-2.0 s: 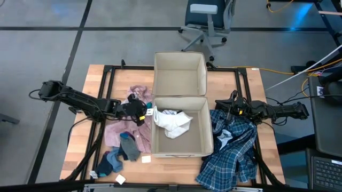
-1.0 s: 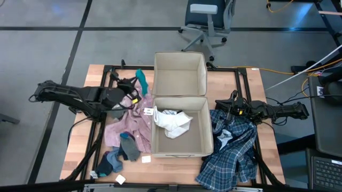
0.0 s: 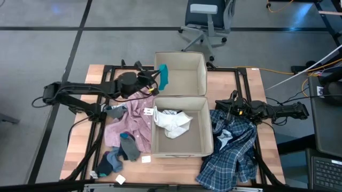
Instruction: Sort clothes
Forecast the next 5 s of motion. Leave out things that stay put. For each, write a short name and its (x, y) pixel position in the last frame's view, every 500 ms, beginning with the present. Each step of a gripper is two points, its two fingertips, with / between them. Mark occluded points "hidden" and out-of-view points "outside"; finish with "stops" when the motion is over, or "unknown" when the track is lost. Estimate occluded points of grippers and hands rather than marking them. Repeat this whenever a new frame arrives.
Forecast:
teal sock: (163, 77) (168, 86) (170, 89) stops
pink shirt: (132, 122) (132, 122) (132, 122) (132, 122) (132, 122) (132, 122) (133, 119) (132, 114) (132, 108) (133, 94) (133, 71)
white striped sock: (117, 106) (117, 106) hidden hidden hidden hidden (125, 103) (122, 101) hidden hidden hidden
gray sock with blue toe: (129, 147) (129, 147) (129, 147) (129, 147) (129, 147) (129, 147) (131, 144) (130, 138) (131, 134) (135, 125) (139, 114)
gray sock with blue toe: (116, 111) (116, 111) (116, 111) (116, 111) (116, 111) hidden hidden (123, 103) hidden hidden hidden
blue sock: (114, 159) (114, 159) (114, 159) (114, 159) (114, 159) (114, 159) (116, 158) (117, 155) (119, 152) (124, 142) (128, 128)
dark sock with purple toe: (104, 165) (104, 165) (104, 165) (104, 165) (104, 165) (104, 165) (105, 164) (105, 164) (106, 164) (107, 162) (110, 160)
dark sock with purple toe: (126, 146) (126, 146) (126, 146) (126, 146) (126, 146) (126, 146) (128, 143) (127, 138) (128, 134) (133, 125) (140, 113)
robot's left gripper: (160, 71)/(160, 71) (160, 70)/(163, 75) (144, 74)/(149, 82) (130, 96)/(133, 102) (135, 106)/(139, 113) (137, 114)/(139, 120) (137, 114)/(140, 119) (137, 111)/(138, 111) (138, 102)/(138, 102) (133, 82)/(133, 82) (127, 60)/(127, 61)

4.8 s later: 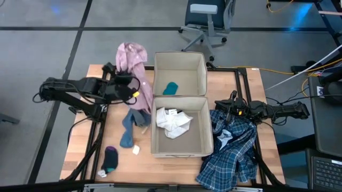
pink shirt: (135, 78) (132, 61) (142, 49) (159, 50) (172, 61) (174, 69) (175, 75) (176, 79) stops
robot's left gripper: (129, 68)/(130, 69) (125, 50)/(125, 50) (135, 34)/(136, 35) (155, 26)/(156, 26) (170, 45)/(170, 46) (176, 63)/(176, 64) (173, 68)/(175, 72) (164, 67)/(167, 74) (128, 66)/(134, 72) (119, 79)/(124, 84) (121, 84)/(126, 89)

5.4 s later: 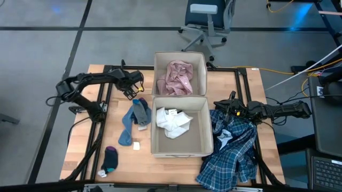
white striped sock: hidden hidden hidden (121, 82) (130, 89) (138, 97) (140, 96) (140, 93) (143, 89) (147, 89) (160, 103)
gray sock with blue toe: hidden hidden hidden hidden hidden (138, 95) (138, 92) (139, 91) (143, 92) (147, 93) (147, 93)
robot's left gripper: (121, 85)/(125, 90) (124, 82)/(127, 87) (124, 80)/(126, 85) (126, 83)/(126, 84) (130, 83)/(130, 83) (133, 95)/(133, 96) (133, 92)/(133, 93) (131, 91)/(131, 92) (131, 91)/(131, 91) (136, 88)/(136, 88) (152, 104)/(152, 104)
robot's right gripper: (214, 103)/(214, 103) (214, 103)/(214, 103) (214, 103)/(214, 103) (214, 103)/(214, 103) (214, 102)/(214, 102) (214, 102)/(214, 101) (223, 94)/(223, 94) (195, 83)/(195, 83) (161, 84)/(161, 84) (175, 83)/(175, 83) (206, 93)/(206, 93)

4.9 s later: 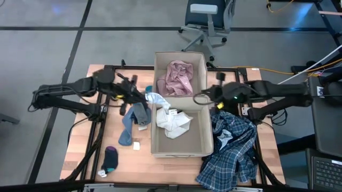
white striped sock: (157, 100) (170, 113) (177, 118) (182, 124) stops
gray sock with blue toe: (139, 112) (139, 112) (139, 112) (139, 112) (139, 112) (139, 112) (140, 112) (139, 108) (145, 99) (153, 88) (161, 77)
robot's left gripper: (149, 100)/(149, 100) (164, 112)/(163, 112) (170, 113)/(169, 116) (151, 95)/(152, 102) (134, 93)/(138, 98) (135, 98)/(137, 104) (138, 103)/(139, 105) (137, 97)/(137, 97) (136, 79)/(136, 80) (142, 61)/(143, 61) (160, 64)/(161, 65)
robot's right gripper: (202, 91)/(202, 91) (209, 100)/(209, 100) (207, 102)/(207, 101) stops

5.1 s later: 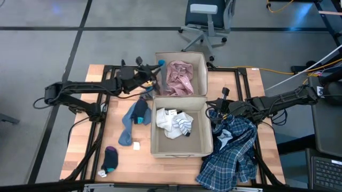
gray sock with blue toe: (162, 75) (161, 83) (161, 87) stops
robot's left gripper: (161, 65)/(162, 67) (152, 74)/(155, 80) (142, 79)/(145, 85) (141, 86)/(144, 91) (139, 90)/(142, 94) (141, 93)/(145, 97) (144, 95)/(144, 95) (142, 85)/(142, 85) (139, 75)/(139, 75) (139, 87)/(143, 91) (137, 92)/(141, 96)

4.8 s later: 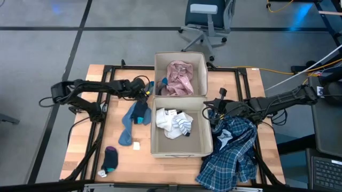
gray sock with blue toe: (145, 90) (146, 90) (142, 82) (145, 69) (161, 67) (164, 73) (167, 80) (168, 84) stops
robot's left gripper: (137, 91)/(142, 95) (138, 94)/(140, 96) (140, 86)/(140, 86) (141, 62)/(141, 62) (159, 66)/(159, 66) (165, 71)/(166, 73) (155, 73)/(158, 78) (138, 90)/(140, 94) (133, 104)/(136, 107) (128, 118)/(131, 120) (128, 119)/(130, 122)

